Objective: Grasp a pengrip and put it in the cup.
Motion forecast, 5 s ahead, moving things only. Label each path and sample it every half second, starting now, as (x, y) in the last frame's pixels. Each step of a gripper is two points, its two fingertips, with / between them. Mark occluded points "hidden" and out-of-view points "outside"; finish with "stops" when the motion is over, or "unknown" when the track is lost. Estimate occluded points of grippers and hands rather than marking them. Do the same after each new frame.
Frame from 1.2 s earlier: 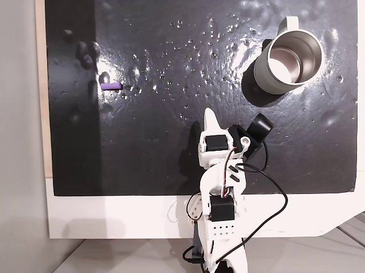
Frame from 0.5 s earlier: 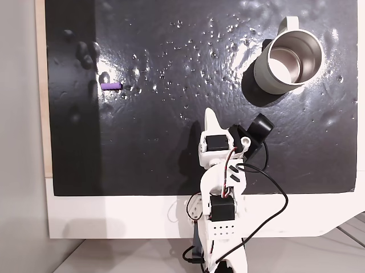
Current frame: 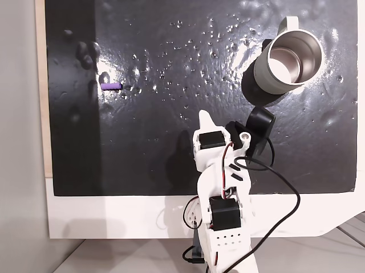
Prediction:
purple pengrip: (111, 86) (111, 86) (111, 86) hidden hidden hidden hidden hidden hidden (258, 54) (300, 51)
white robot gripper: (202, 110)/(204, 114) (179, 87)/(179, 95) (142, 23)/(141, 68) (118, 50)/(119, 84) (113, 66)/(113, 89) (111, 78)/(111, 91) (110, 81)/(110, 89) (110, 72)/(110, 79) (169, 60)/(167, 67) (261, 51)/(257, 58) (303, 49)/(298, 55)

